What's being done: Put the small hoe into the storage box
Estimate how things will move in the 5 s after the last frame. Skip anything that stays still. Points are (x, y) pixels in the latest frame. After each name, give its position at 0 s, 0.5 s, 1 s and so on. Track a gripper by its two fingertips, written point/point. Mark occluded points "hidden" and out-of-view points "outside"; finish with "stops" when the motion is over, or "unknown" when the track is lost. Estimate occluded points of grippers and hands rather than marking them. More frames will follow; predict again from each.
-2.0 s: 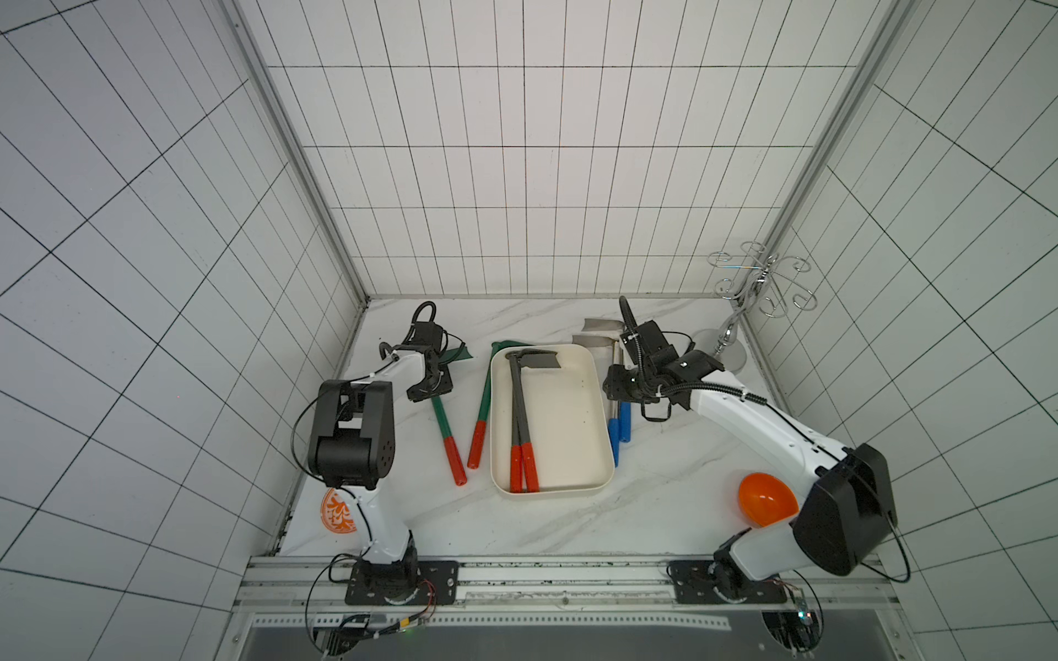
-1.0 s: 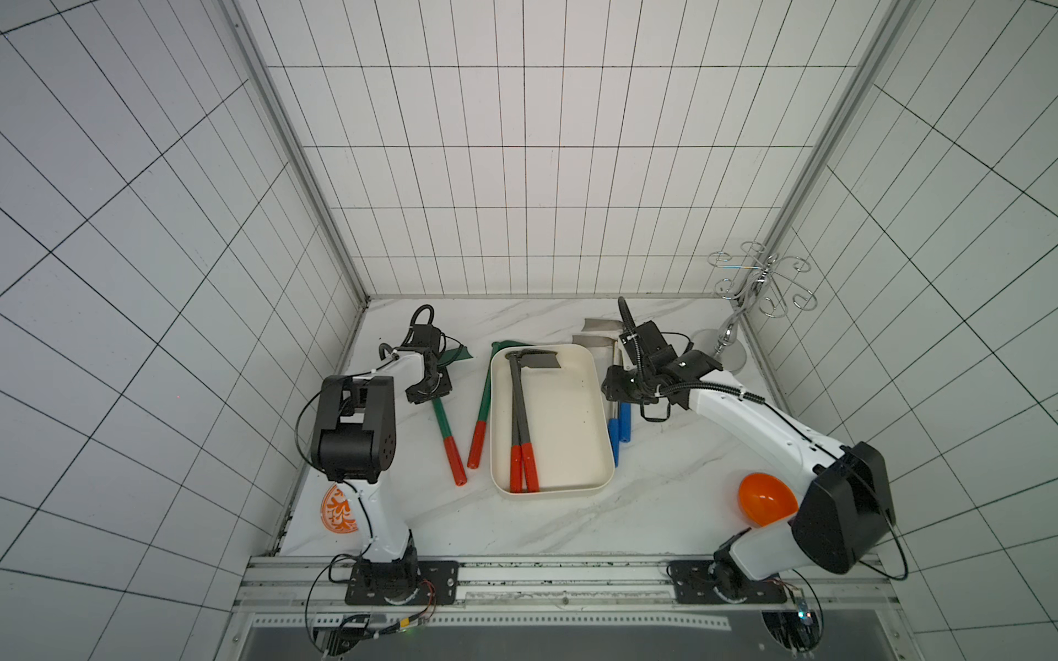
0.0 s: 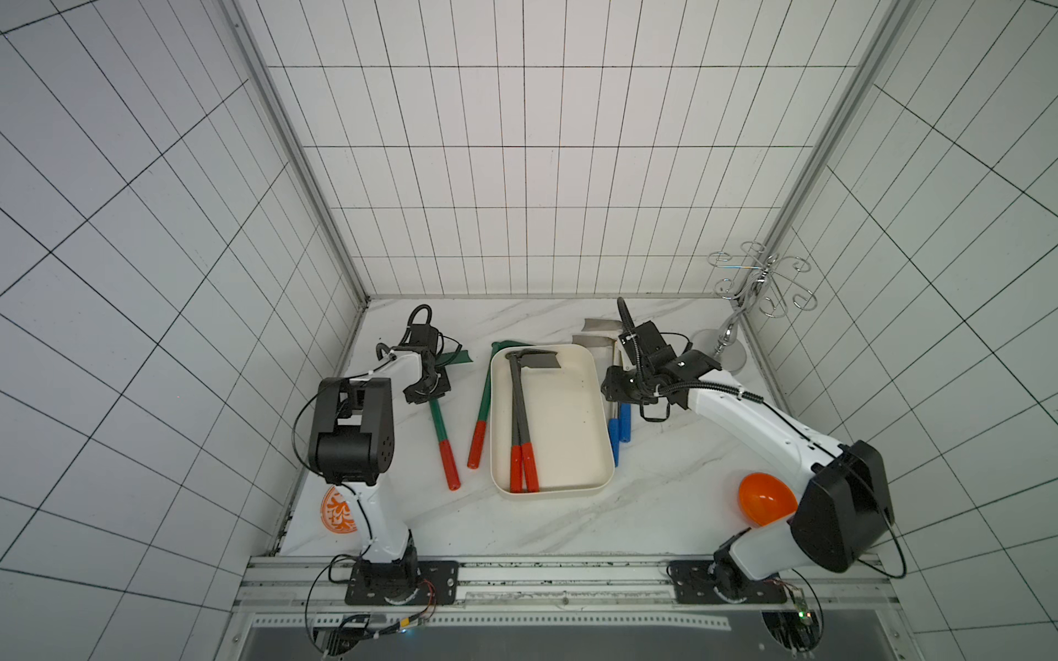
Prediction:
green hoe with red grip: (443, 420) (435, 400) (489, 387) (526, 403) (529, 407) (532, 411) (536, 415) stops
left gripper: (428, 397)/(438, 393) (420, 377)/(430, 375) (479, 362)/(489, 362) (514, 375)/(524, 375) (516, 379)/(526, 378) (519, 383)/(528, 382) (521, 387)/(531, 385) (522, 387)/(532, 385) stops

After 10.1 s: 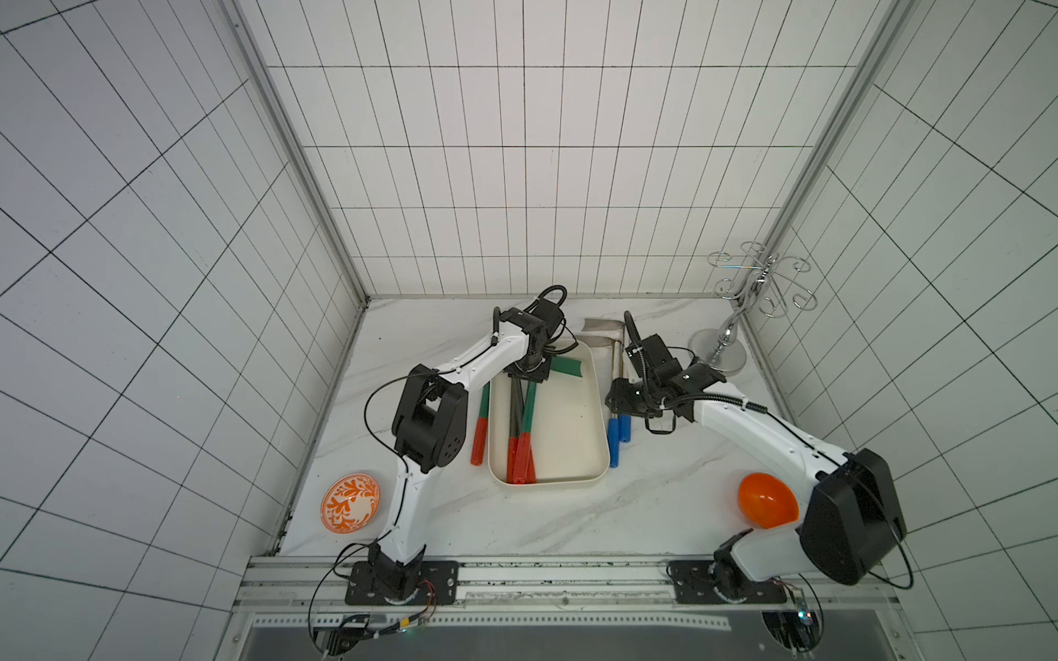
green hoe with red grip: (488, 397) (488, 397) (488, 397) (488, 397) (488, 397) (488, 397) (489, 397) (489, 398) (487, 391) (483, 378) (479, 366)
left gripper: (521, 380)/(542, 383) (516, 382)/(539, 385) (476, 376)/(502, 376) (446, 376)/(474, 374) (449, 369)/(478, 368) (468, 361)/(495, 362) (475, 363)/(499, 364) (482, 364)/(497, 366) (481, 357)/(492, 358) (475, 343)/(487, 344) (469, 330)/(481, 330)

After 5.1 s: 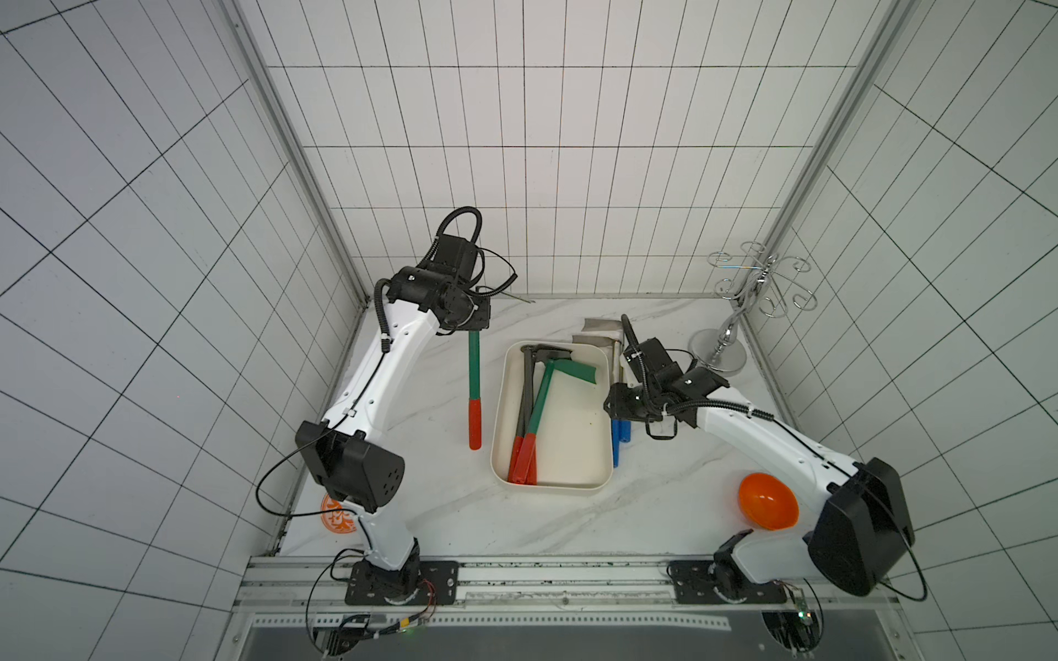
green hoe with red grip: (478, 364) (486, 373) (516, 395) (524, 400) (530, 404) stops
left gripper: (468, 327)/(479, 327) (479, 334)/(491, 334) (514, 347)/(524, 349) (522, 353)/(532, 355) (529, 359)/(539, 360) (532, 364)/(542, 365) (534, 366)/(543, 367) (536, 367)/(546, 369) (527, 368)/(546, 369) (517, 375)/(542, 376) (512, 381)/(538, 380)

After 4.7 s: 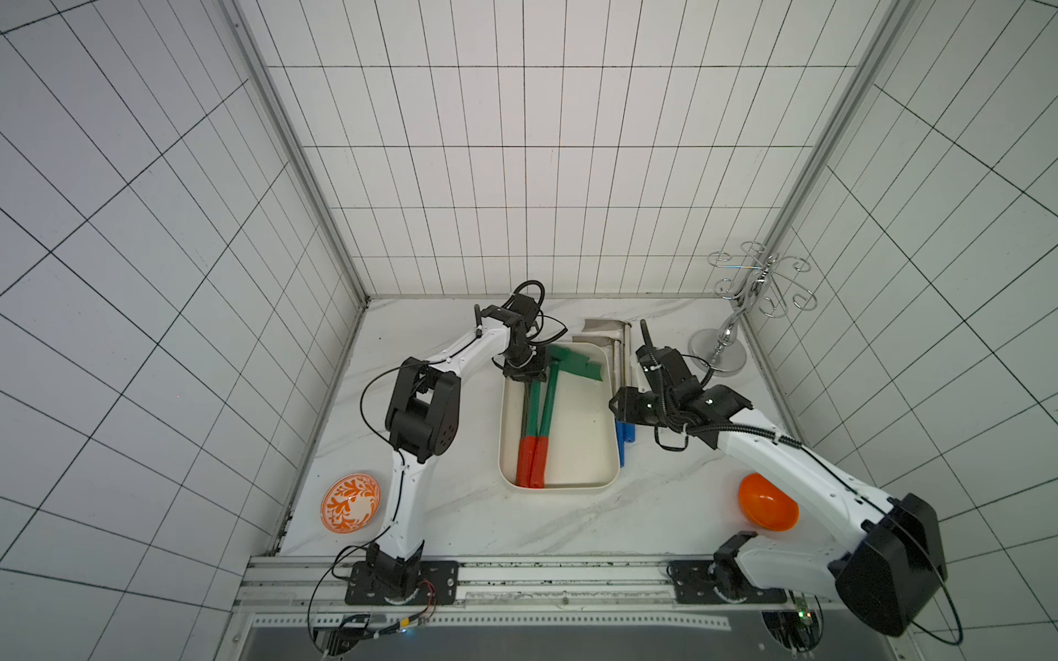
left gripper: (514, 380)/(539, 380) (511, 381)/(537, 380) (512, 385)/(537, 383) (514, 384)/(538, 383) (497, 363)/(524, 360) (478, 384)/(508, 383) (476, 392)/(505, 392) (477, 395)/(506, 394) (485, 397)/(505, 395) (486, 397)/(496, 395) (475, 397)/(488, 395)

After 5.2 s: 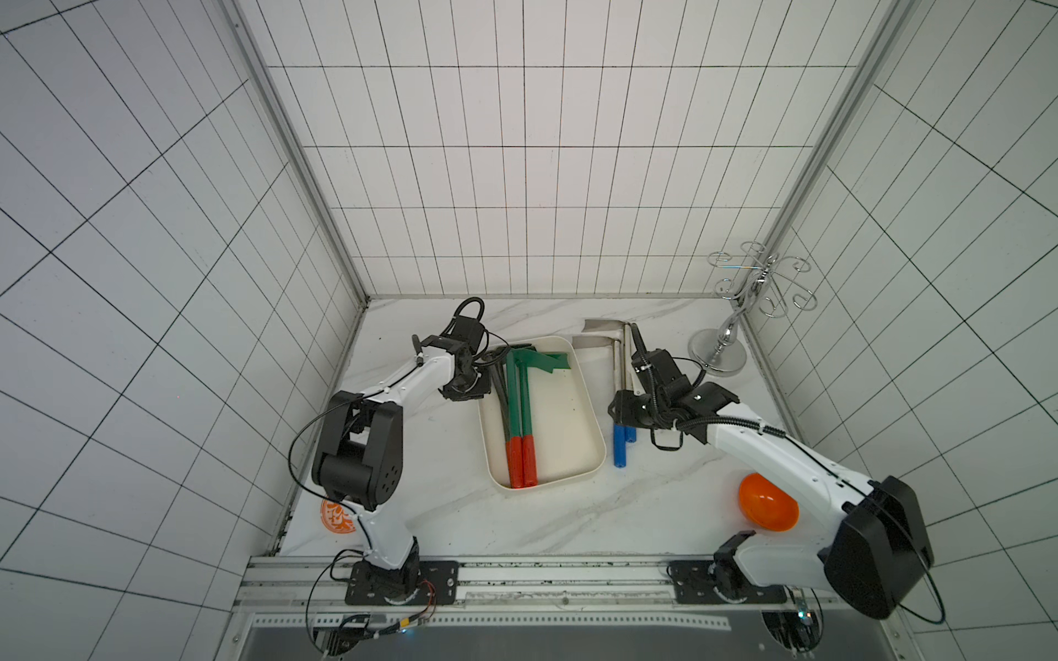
left gripper: (471, 397)/(484, 395) (457, 394)/(484, 391) (449, 384)/(480, 381) (441, 385)/(472, 381) (436, 388)/(468, 384) stops
right gripper: (608, 413)/(627, 423) (614, 417)/(632, 426) (616, 415)/(637, 422) (617, 394)/(644, 397) (613, 369)/(641, 372) (612, 364)/(640, 367) (611, 363)/(639, 364) stops

